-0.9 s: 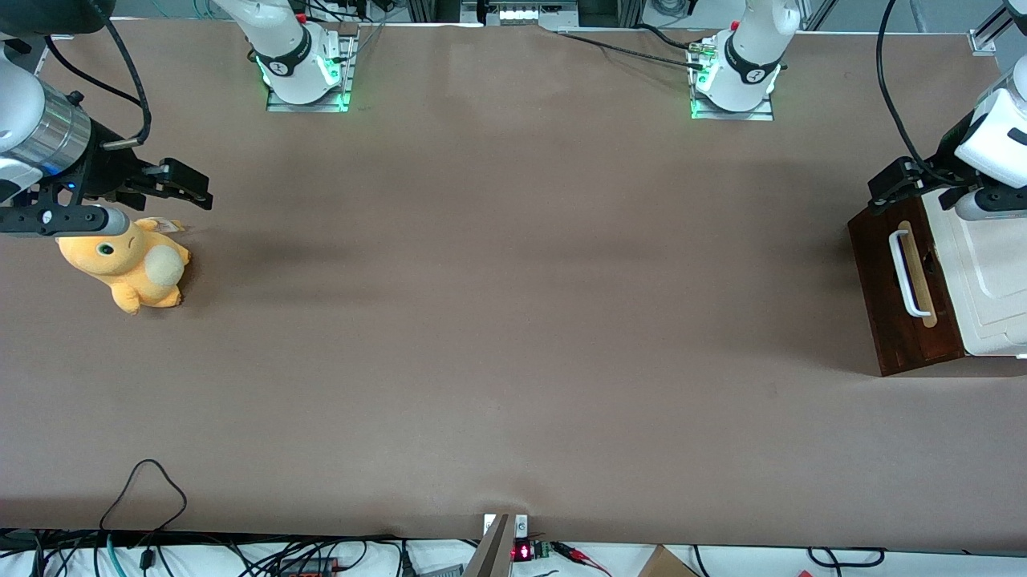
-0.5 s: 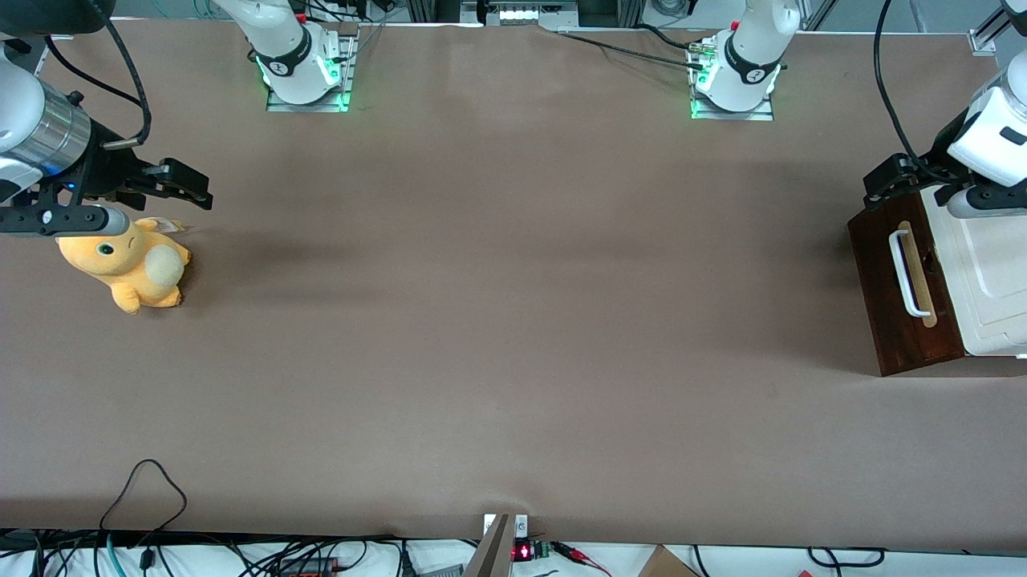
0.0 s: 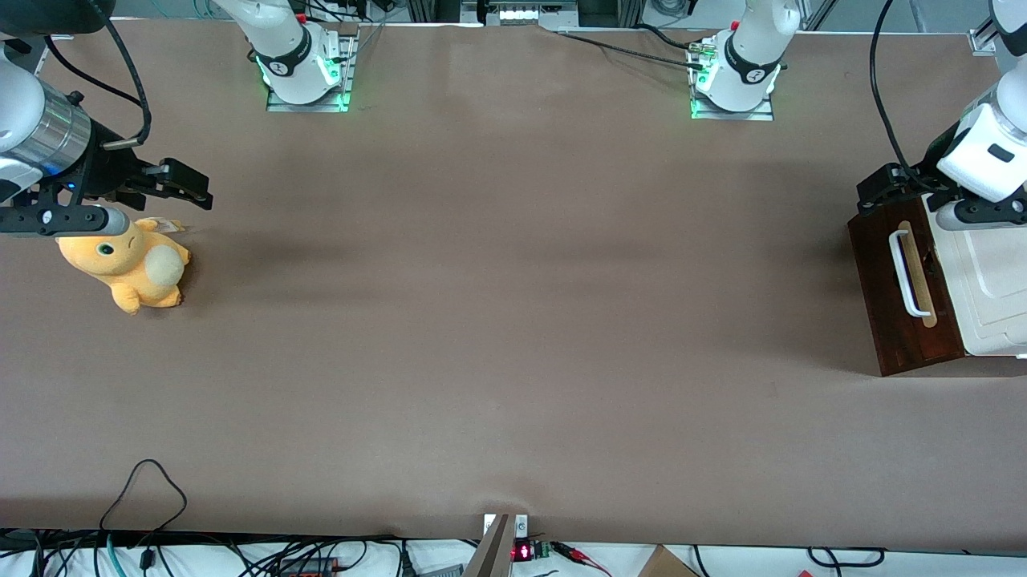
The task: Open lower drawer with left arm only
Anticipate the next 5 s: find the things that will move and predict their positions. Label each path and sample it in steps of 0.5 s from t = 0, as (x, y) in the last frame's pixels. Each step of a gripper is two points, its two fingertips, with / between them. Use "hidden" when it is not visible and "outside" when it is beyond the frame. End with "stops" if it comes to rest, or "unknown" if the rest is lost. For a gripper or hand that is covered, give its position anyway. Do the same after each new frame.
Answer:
gripper: (863, 210)/(928, 206) (853, 202)/(916, 200) (840, 216)/(909, 205) (840, 237)/(895, 218) (847, 250)/(892, 233) (876, 265)/(918, 248) (888, 267)/(922, 254) (899, 267)/(927, 257) (900, 267)/(923, 260) stops

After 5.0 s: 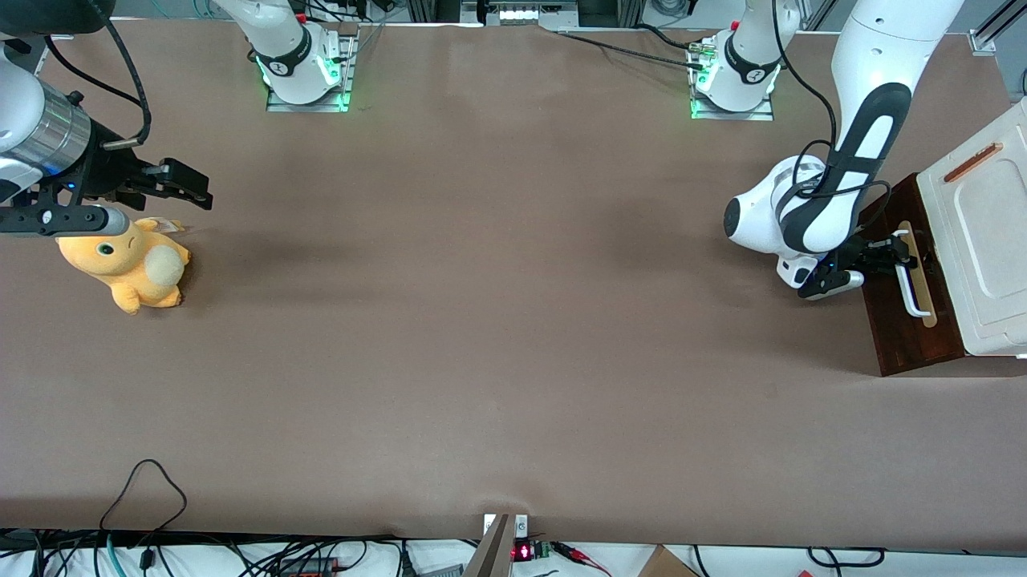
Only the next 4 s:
dark wooden lower drawer with white handle: (956, 274) (956, 274) (952, 274) (920, 275) (897, 276) stops
gripper: (897, 269)/(917, 263) (903, 268)/(919, 263) (908, 268)/(917, 265) (880, 271)/(888, 268) (845, 273)/(853, 270) (826, 271)/(849, 263) (765, 257)/(815, 234) (783, 225)/(842, 205) (847, 212)/(909, 205)

